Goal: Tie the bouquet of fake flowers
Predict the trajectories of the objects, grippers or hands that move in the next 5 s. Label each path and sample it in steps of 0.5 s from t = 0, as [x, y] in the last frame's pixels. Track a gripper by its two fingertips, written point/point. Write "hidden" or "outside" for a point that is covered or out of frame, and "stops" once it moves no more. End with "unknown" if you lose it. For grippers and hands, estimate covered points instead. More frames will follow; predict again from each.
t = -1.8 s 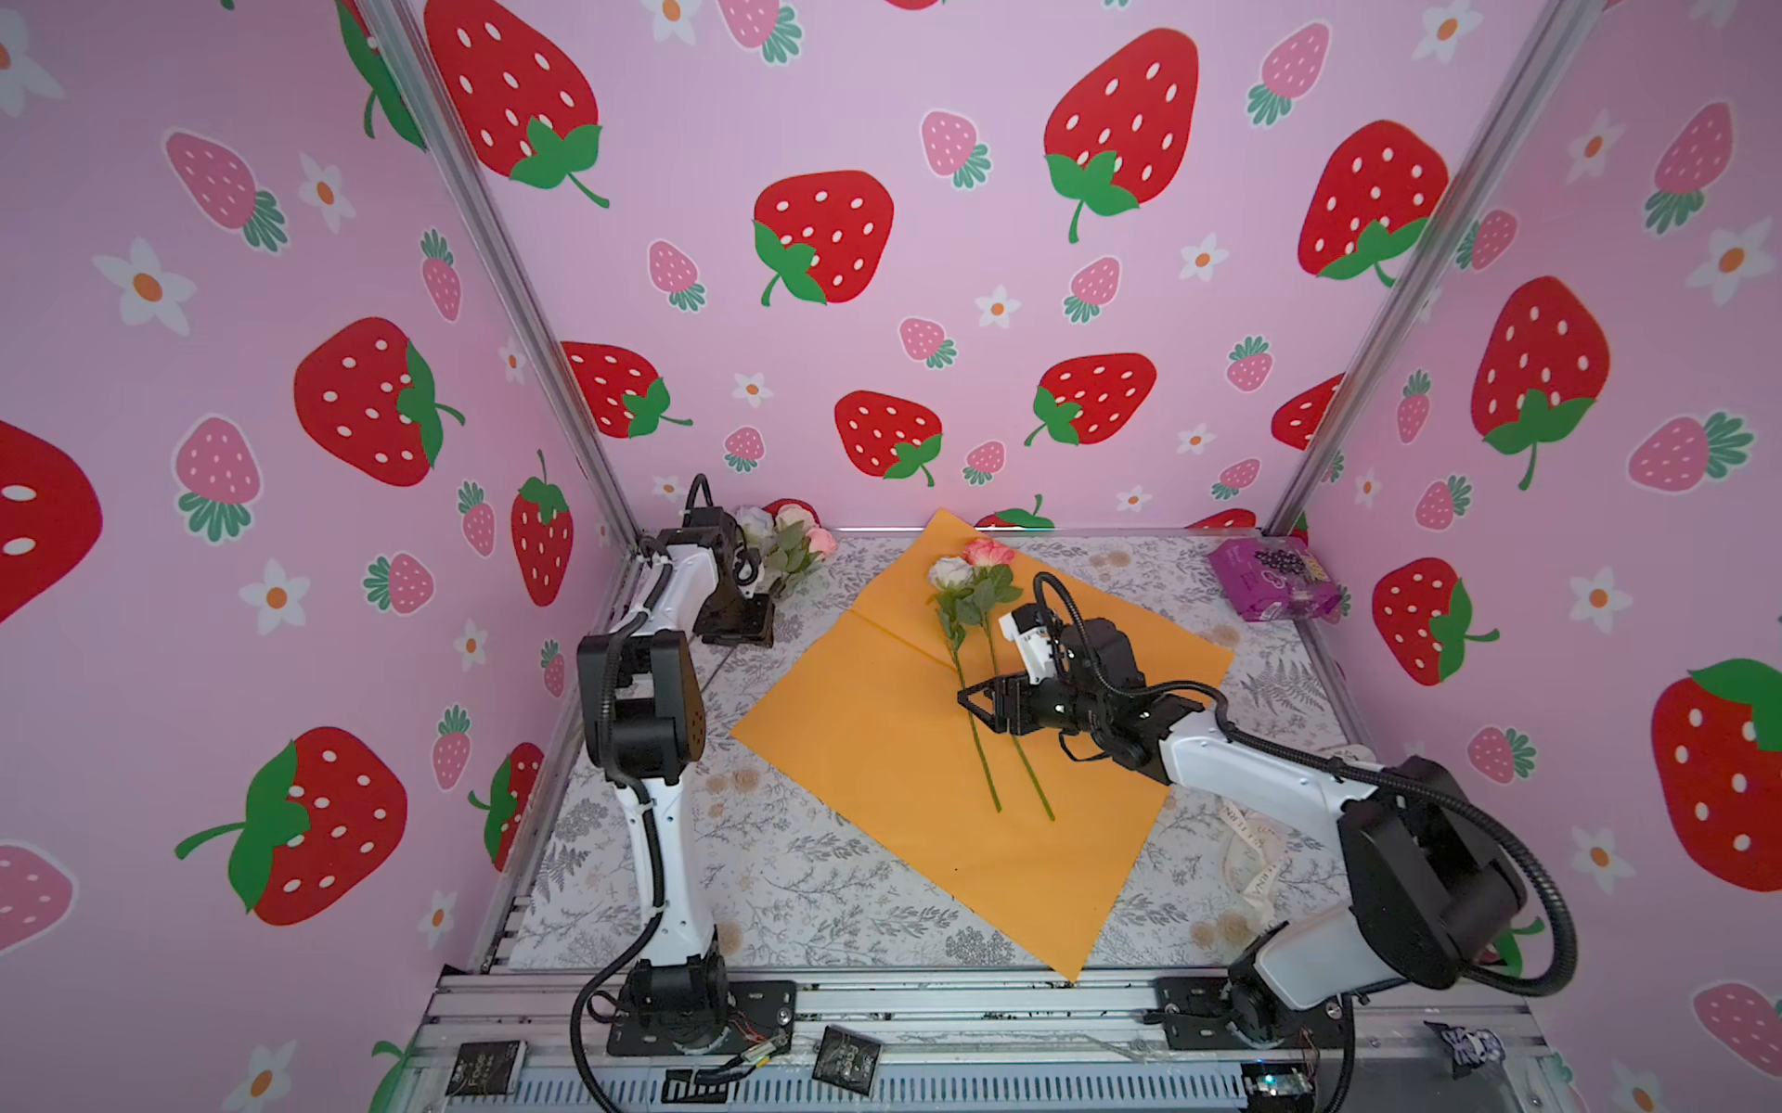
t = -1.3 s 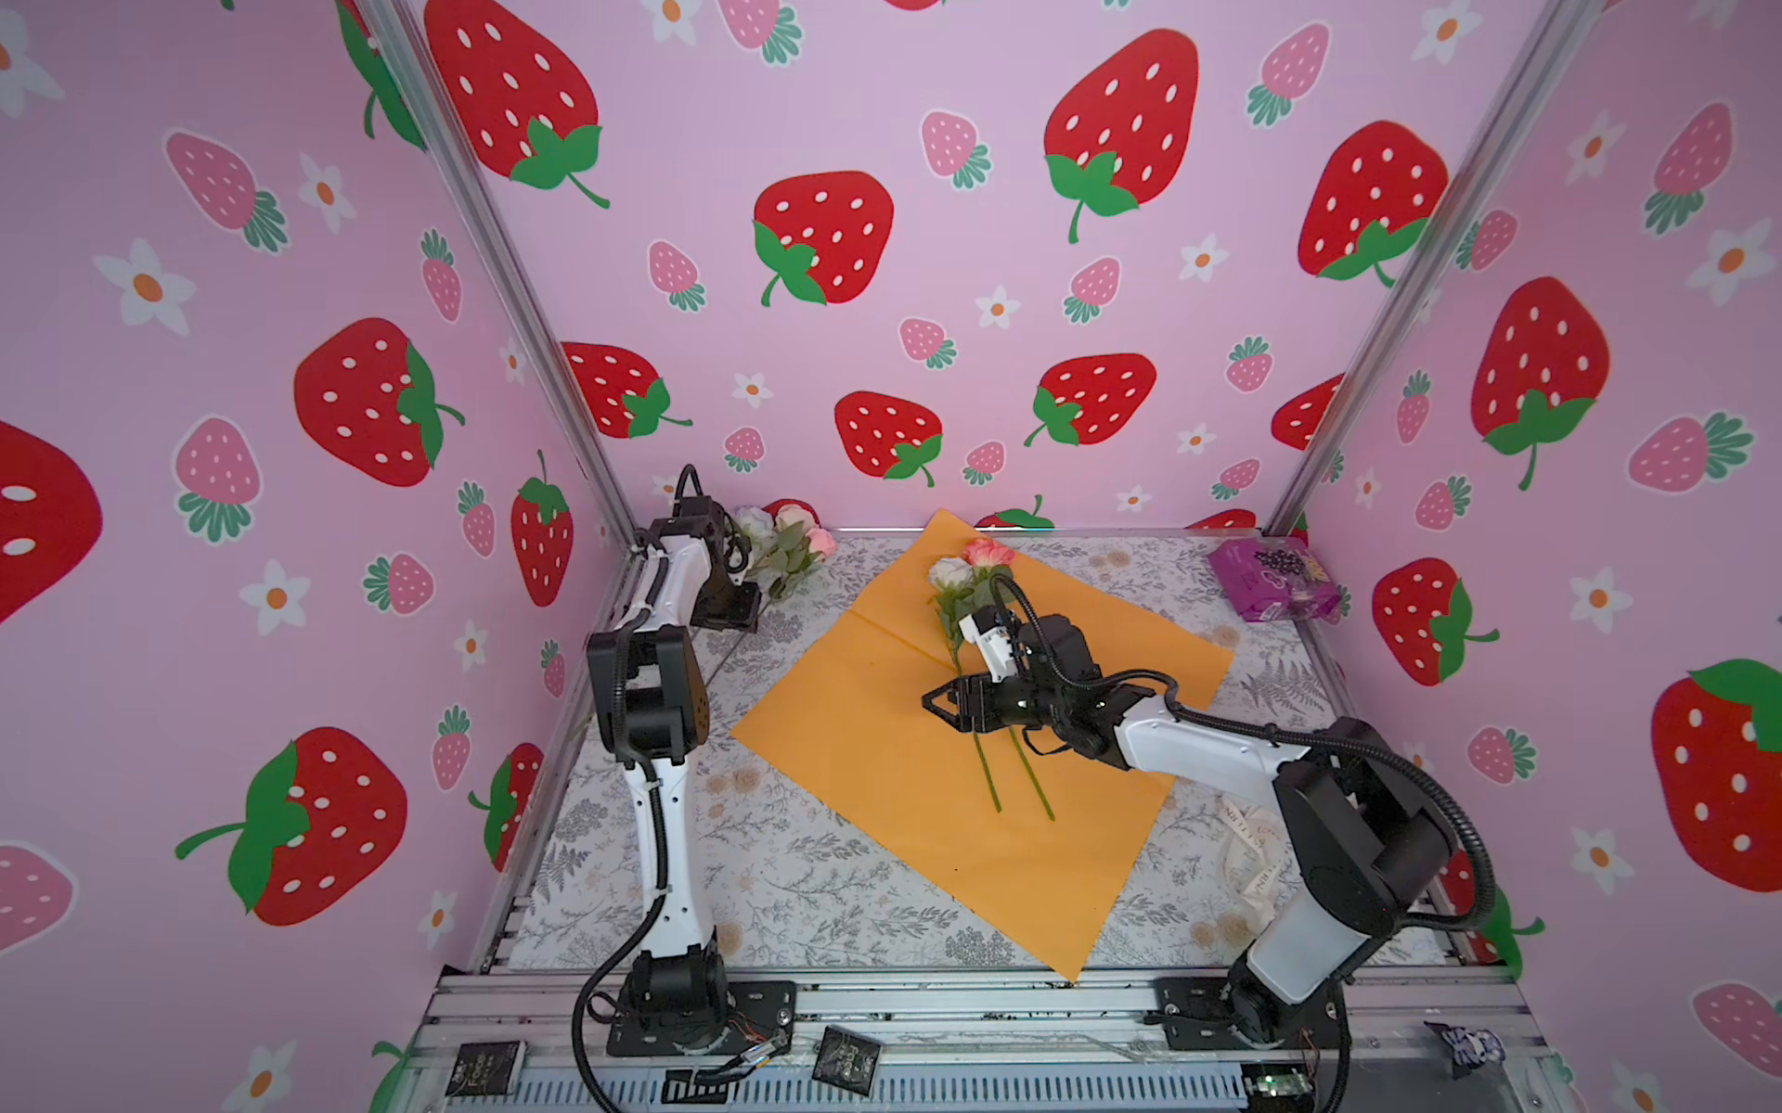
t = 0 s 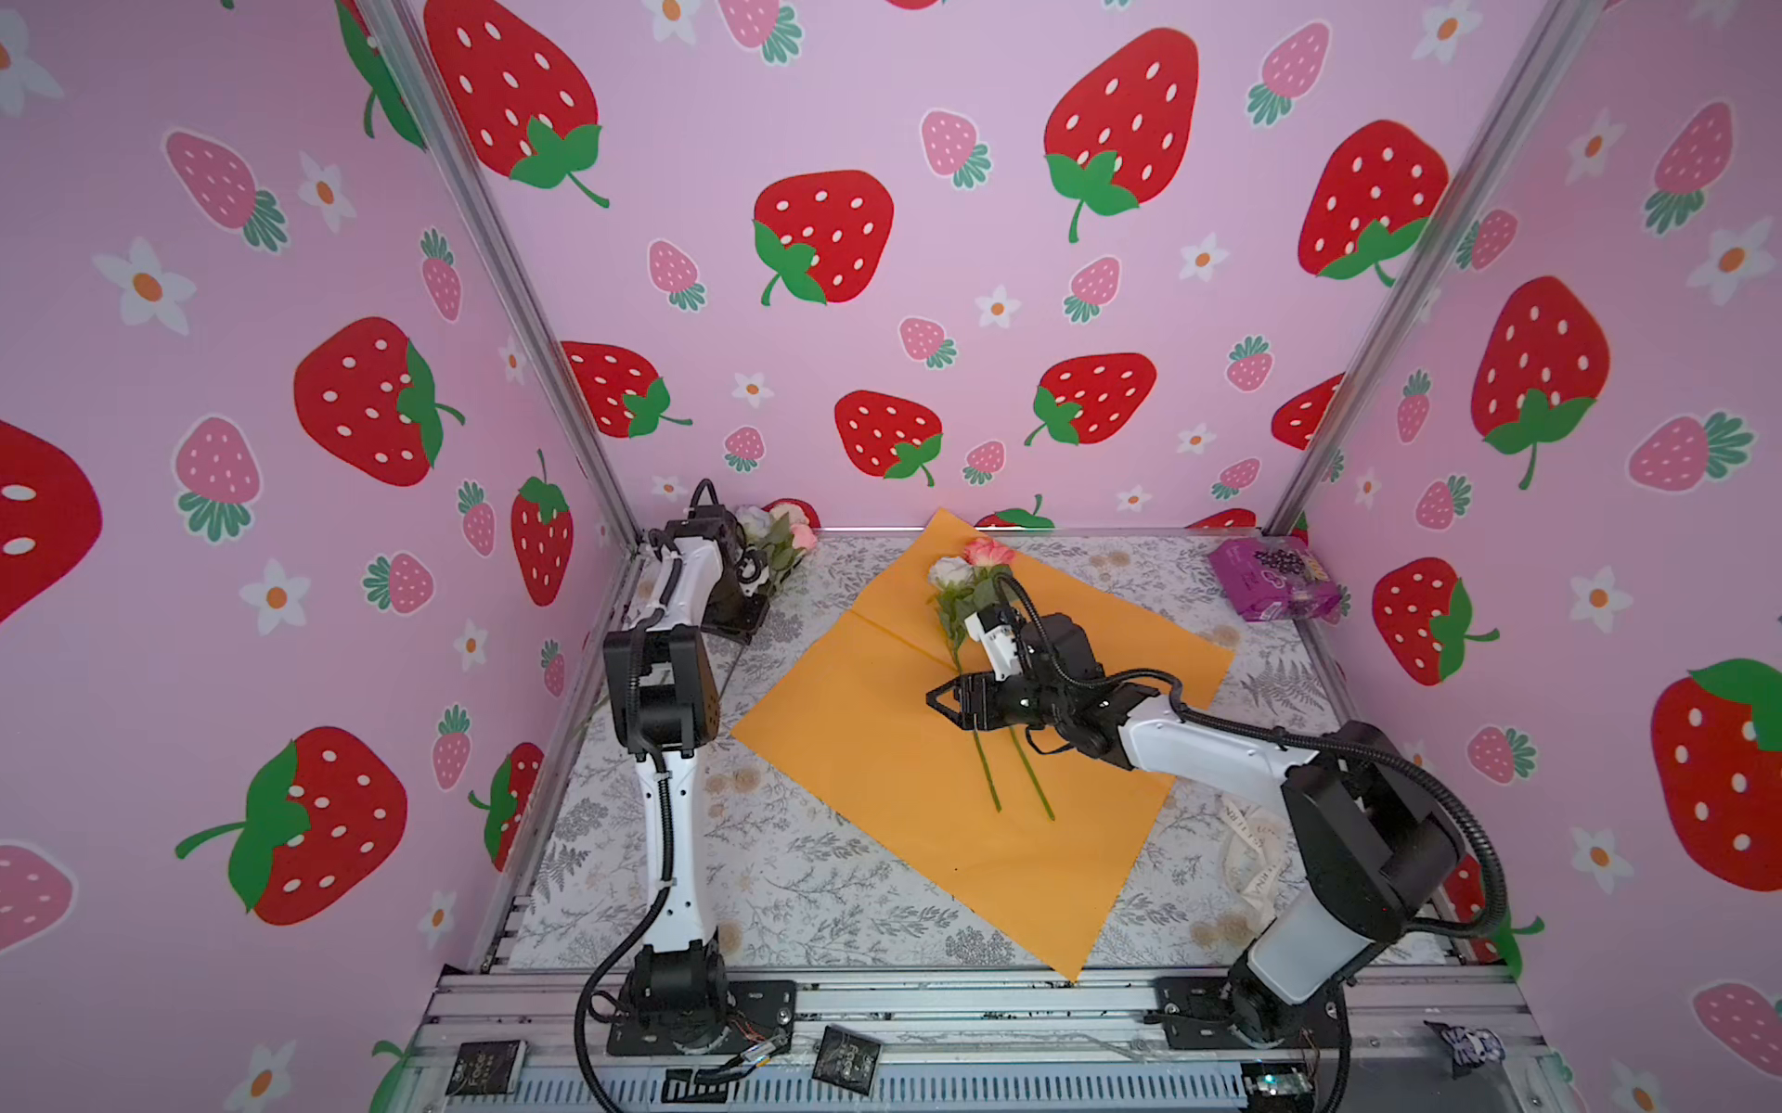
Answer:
pink fake rose: [749, 607] [823, 628] [893, 647] [936, 655] stops
robot's left gripper: [749, 636]/[749, 636] [780, 613]/[781, 613] [917, 642]/[918, 641] [939, 651]/[939, 651] [940, 670]/[950, 664] [923, 662]/[942, 653] [728, 609]/[756, 607] [701, 624]/[730, 625] stops
robot's right gripper: [929, 704]/[953, 701] [956, 703]/[981, 700] [1050, 692]/[1080, 698] [1049, 700]/[1079, 707] [1042, 709]/[1072, 715] [1038, 710]/[1068, 716] [981, 691]/[1008, 690] [946, 691]/[972, 691] [935, 694]/[960, 694] stops

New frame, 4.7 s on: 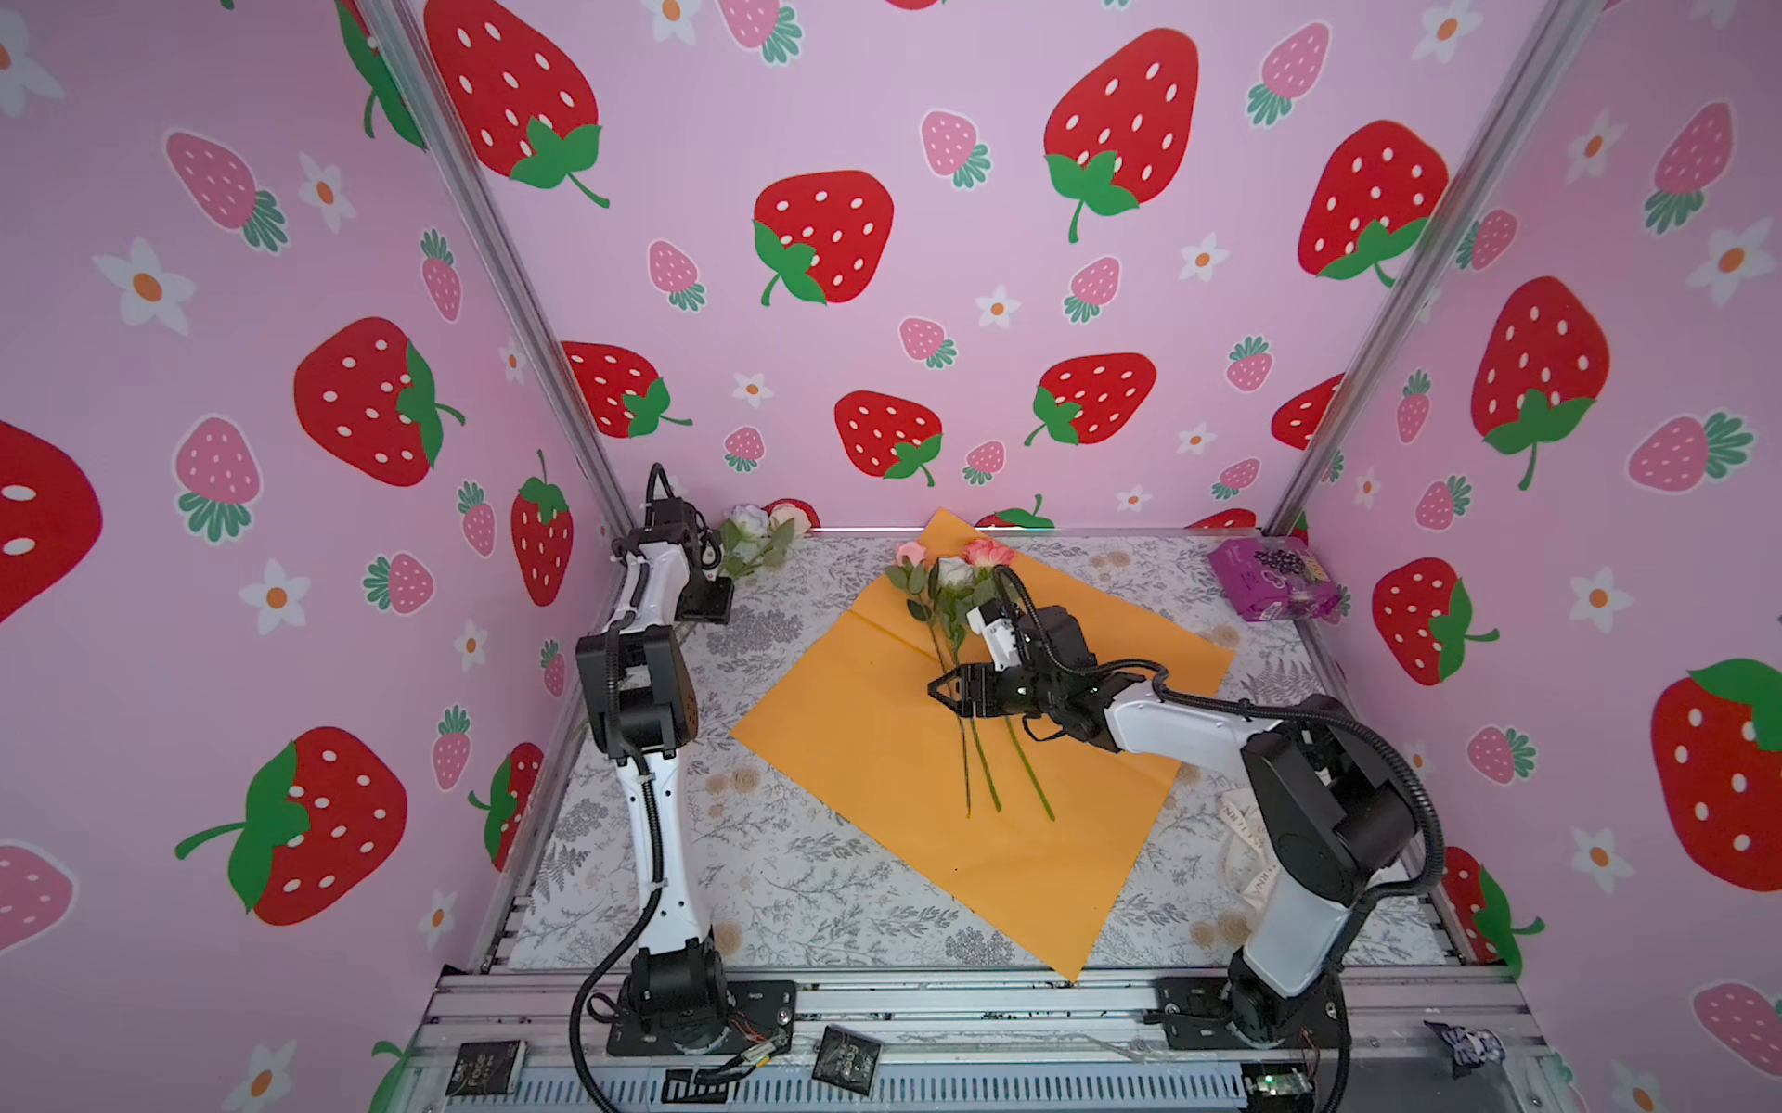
cream fake rose: [718, 604] [723, 602] [773, 601] [903, 634] [970, 650] stops
robot's left gripper: [697, 611]/[726, 613] [710, 616]/[723, 618] [767, 623]/[768, 623] [889, 648]/[890, 648] [981, 665]/[982, 665] [984, 680]/[991, 676] [967, 653]/[992, 644] [720, 620]/[754, 612] [676, 606]/[713, 605] stops
robot's right gripper: [931, 694]/[956, 693] [931, 694]/[956, 693] [959, 682]/[986, 681] [1047, 682]/[1078, 686] [1050, 693]/[1080, 698] [1044, 699]/[1074, 704] [1036, 703]/[1066, 707] [950, 697]/[976, 694] [880, 700]/[914, 684] [859, 698]/[894, 681] [862, 703]/[896, 688]

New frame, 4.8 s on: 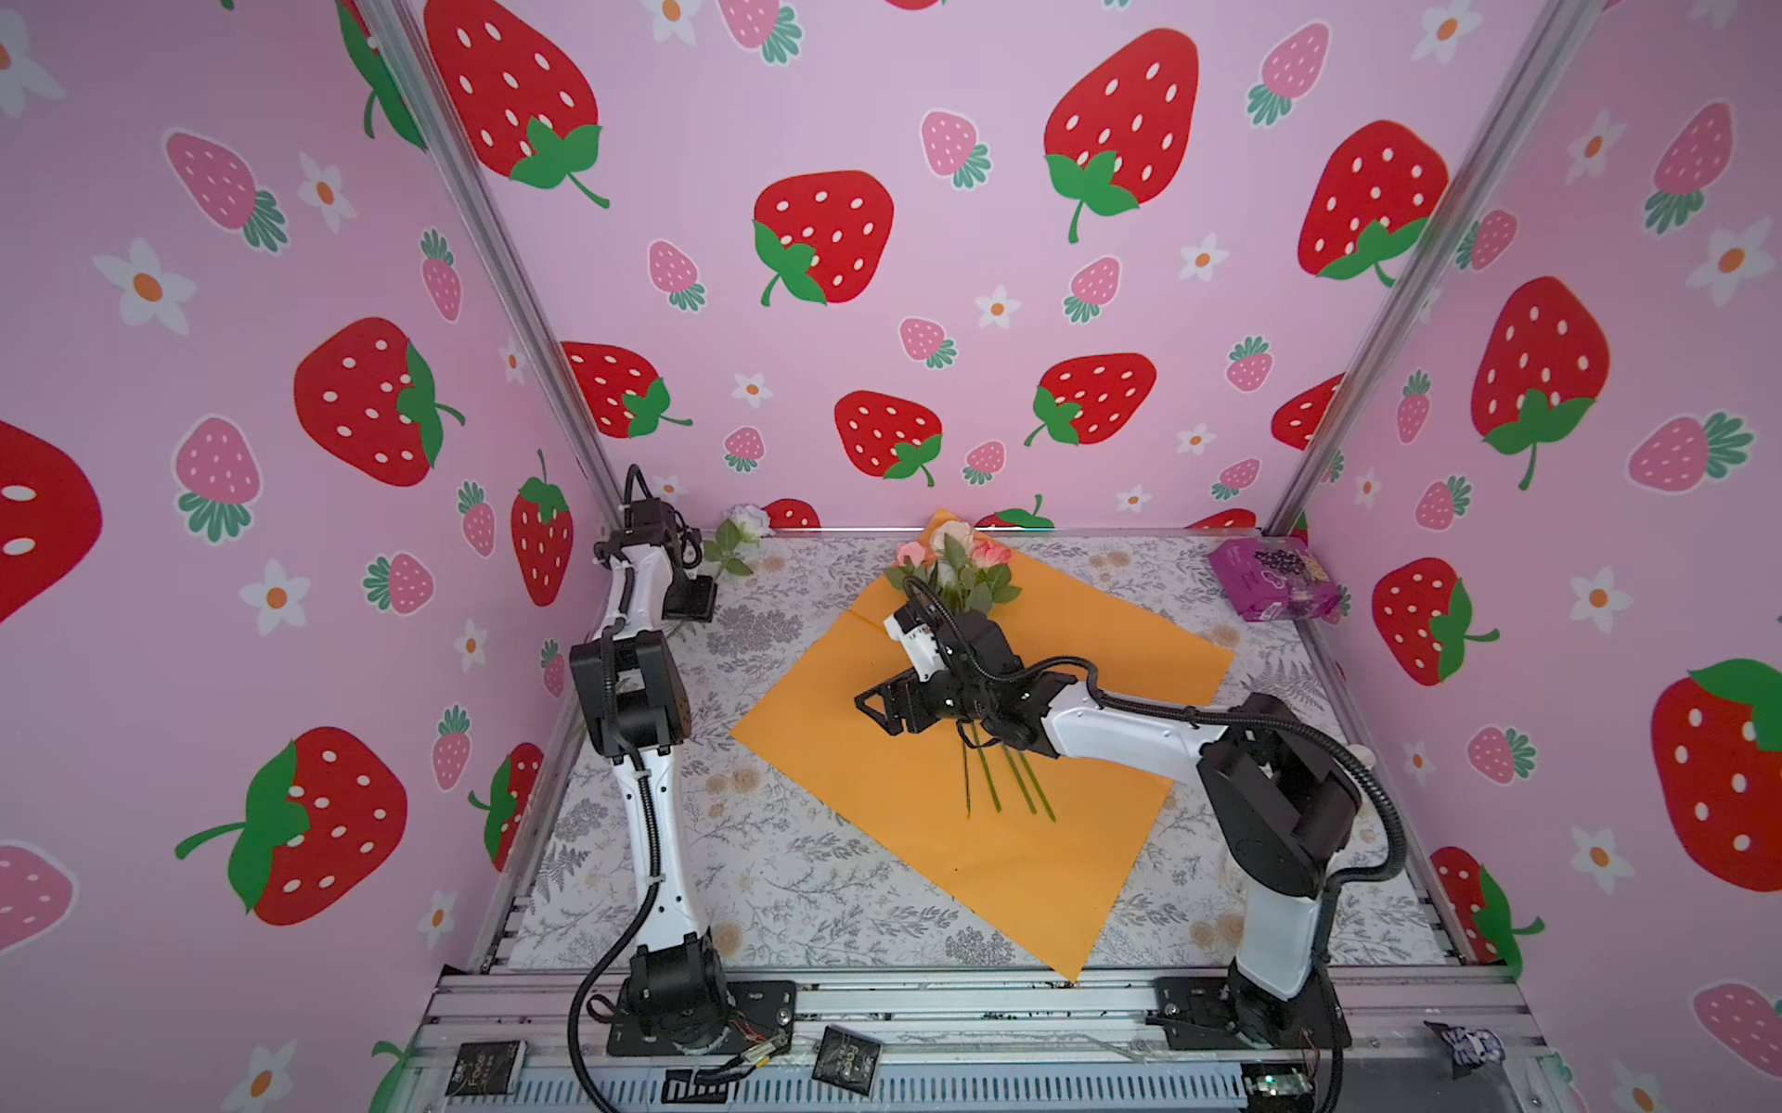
white fake rose: [693, 595] [706, 605] [734, 657] [762, 671] [852, 658] [952, 667] stops
robot's left gripper: [675, 607]/[708, 610] [695, 614]/[700, 615] [760, 653]/[760, 653] [768, 678]/[768, 678] [858, 643]/[858, 643] [965, 664]/[965, 664] [967, 663]/[973, 660] [962, 654]/[981, 647] [933, 685]/[960, 686] [916, 758]/[945, 765] [904, 757]/[939, 765]
robot's right gripper: [860, 705]/[895, 689] [872, 698]/[905, 686] [897, 709]/[931, 695] [925, 722]/[961, 709] [1022, 693]/[1063, 697] [1043, 703]/[1084, 712] [1036, 713]/[1076, 721] [1035, 713]/[1077, 720] [1071, 744]/[1104, 760] [1068, 884]/[1106, 908] [1049, 878]/[1084, 904]

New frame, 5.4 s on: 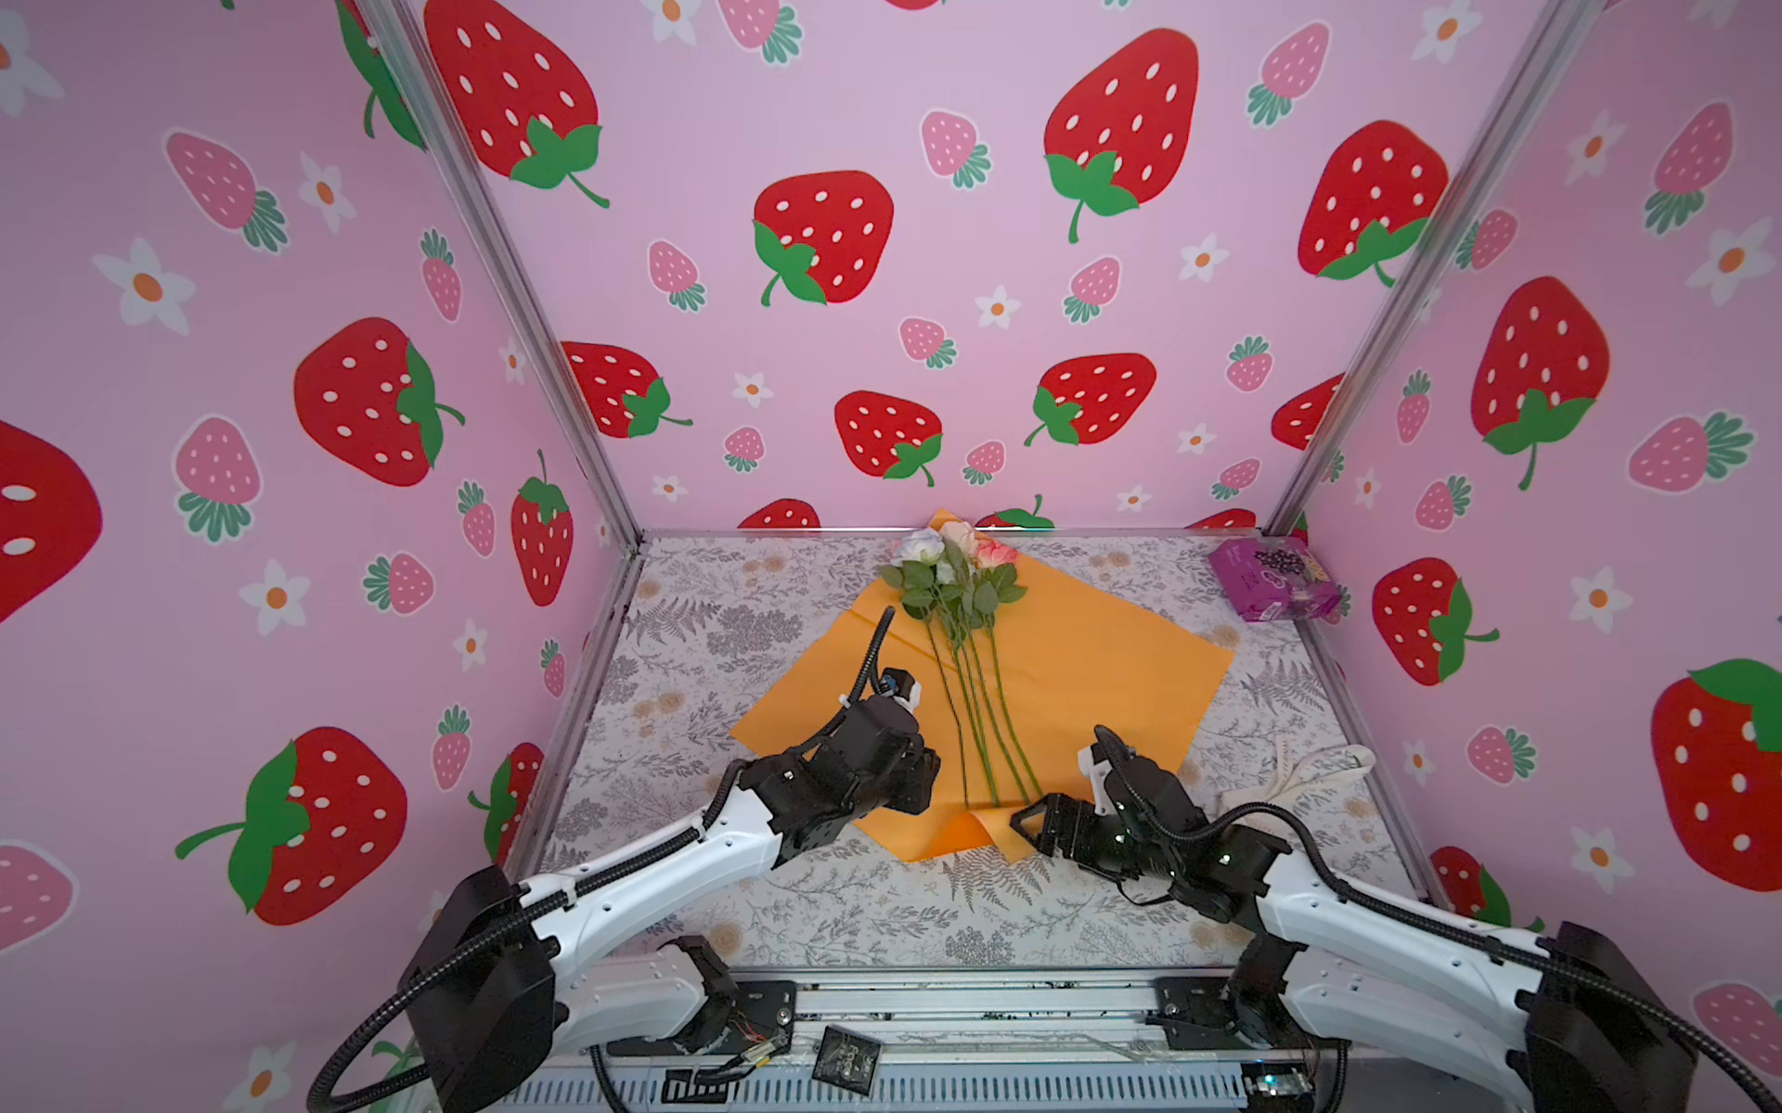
robot's left gripper: [906, 757]/[940, 766] [936, 778]/[953, 783] [989, 832]/[999, 836] [987, 818]/[994, 820] [966, 816]/[970, 817] [961, 817]/[967, 818] [980, 830]/[989, 833] [947, 845]/[954, 847] [908, 848]/[913, 848] [956, 812]/[966, 814] [974, 830]/[982, 831]
robot's right gripper: [1016, 822]/[1057, 845] [1016, 770]/[1055, 792] [1015, 780]/[1039, 792] [1014, 786]/[1031, 793] [1053, 804]/[1062, 806] [1067, 810]/[1071, 811] [1062, 806]/[1067, 807] stops

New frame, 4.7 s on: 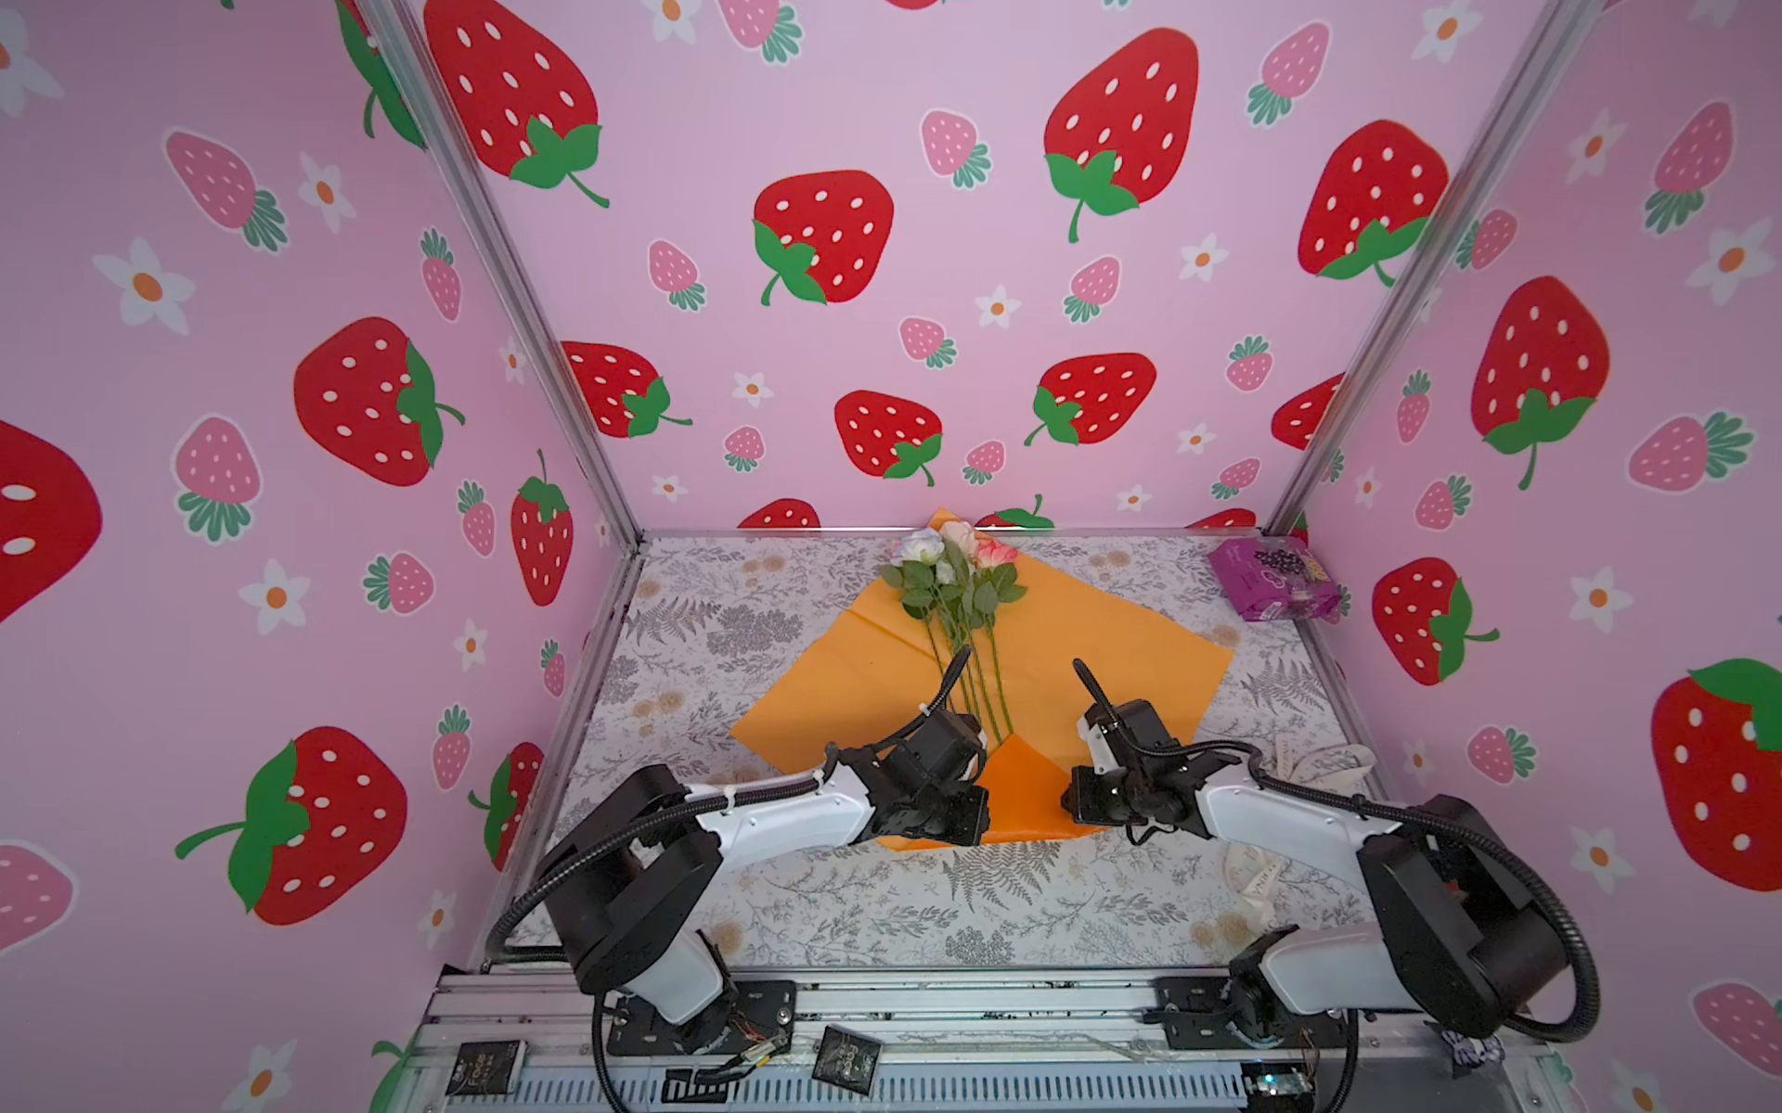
robot's left gripper: [980, 823]/[989, 825] [970, 827]/[977, 829] [965, 826]/[972, 828] [992, 835]/[1006, 840] [984, 837]/[991, 838] [947, 836]/[952, 836] [919, 839]/[922, 839] [907, 839]/[909, 839] [903, 842]/[905, 842] [903, 842]/[905, 842] [858, 815]/[886, 808]
robot's right gripper: [1062, 803]/[1069, 804] [1041, 806]/[1041, 806] [1029, 840]/[1029, 840] [1028, 837]/[1028, 837] [1033, 833]/[1033, 833] [1084, 824]/[1084, 824] [1121, 820]/[1121, 820] [1135, 814]/[1135, 814] [992, 810]/[992, 810] [973, 829]/[973, 829] [975, 831]/[975, 831]

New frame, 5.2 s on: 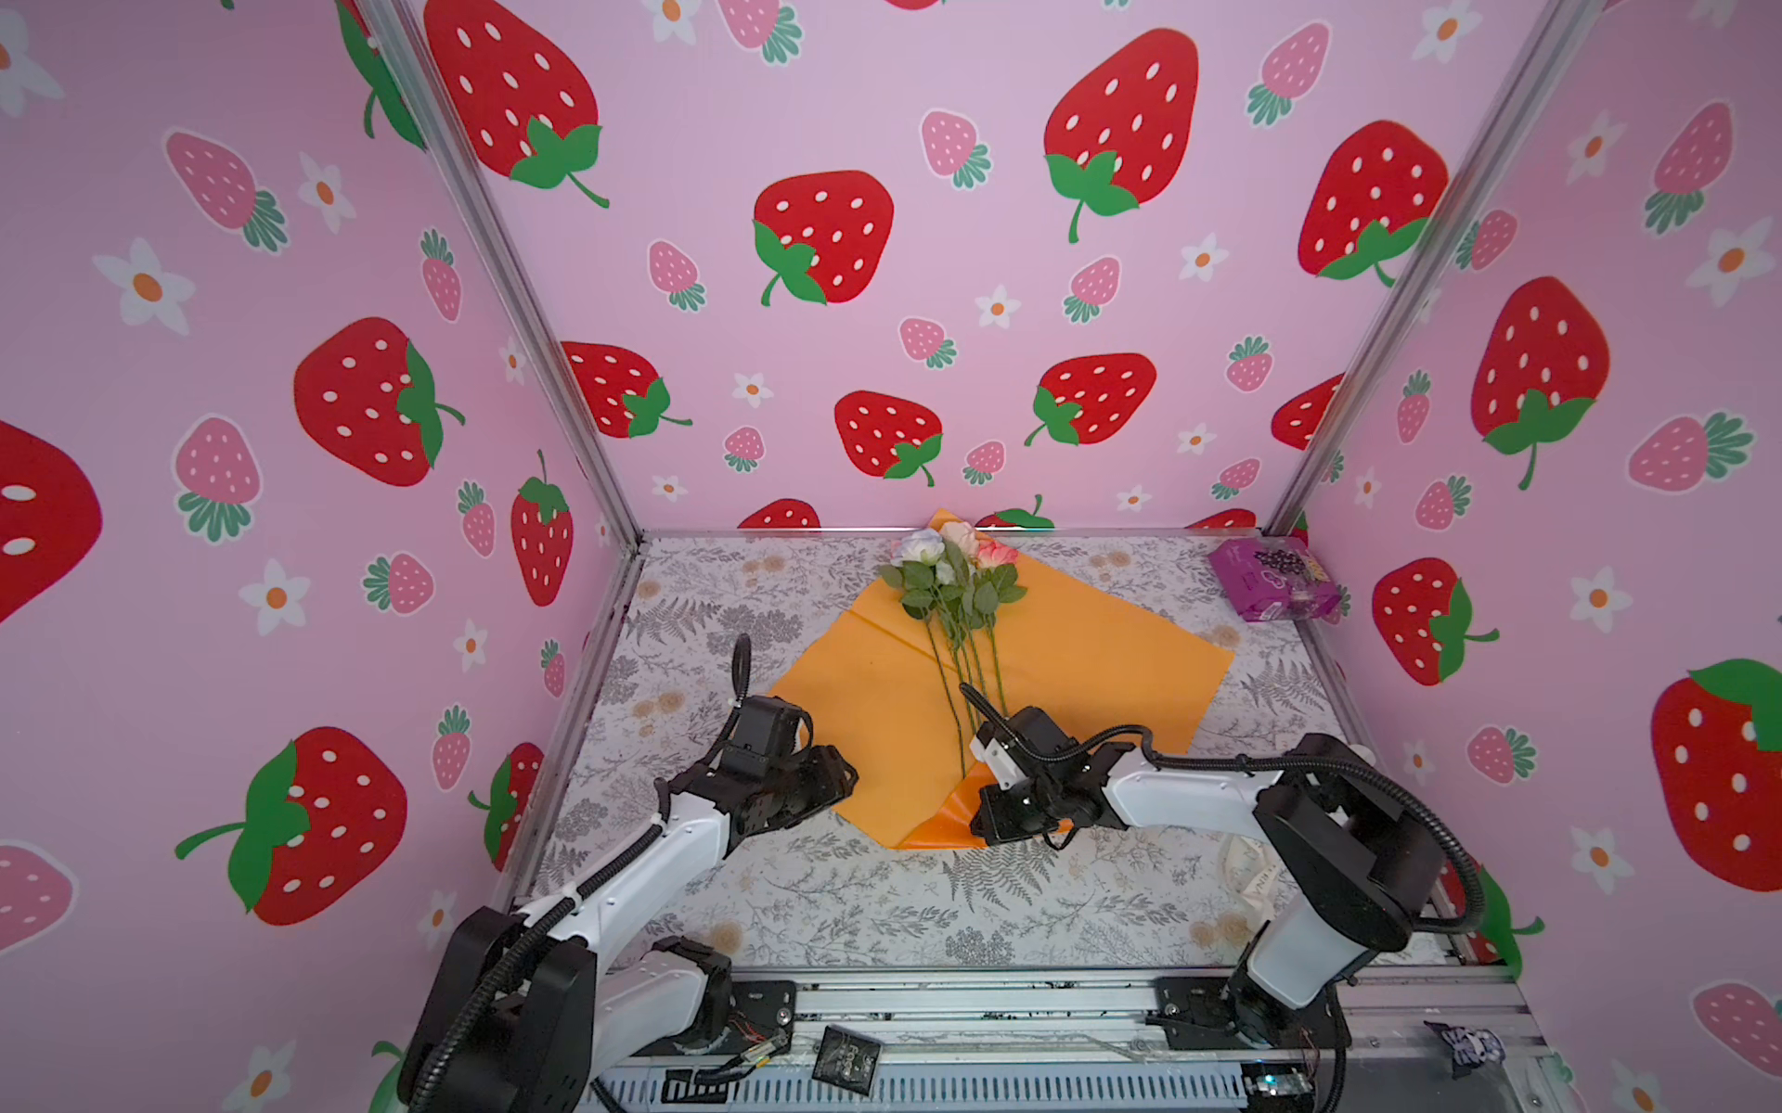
orange wrapping paper: [980, 701] [980, 701] [986, 698] [990, 695] [995, 692] [999, 690] [999, 689] [1005, 687] [1013, 687] [1005, 687] [997, 687]
robot's left gripper: [824, 790]/[855, 774] [804, 806]/[830, 781] [830, 770]/[850, 746] [814, 754]/[834, 727] [811, 697]/[829, 671] [810, 635]/[827, 611] [821, 664]/[839, 644] [853, 681]/[866, 661] [881, 724]/[903, 701] [857, 721]/[888, 697] [881, 743]/[896, 733]

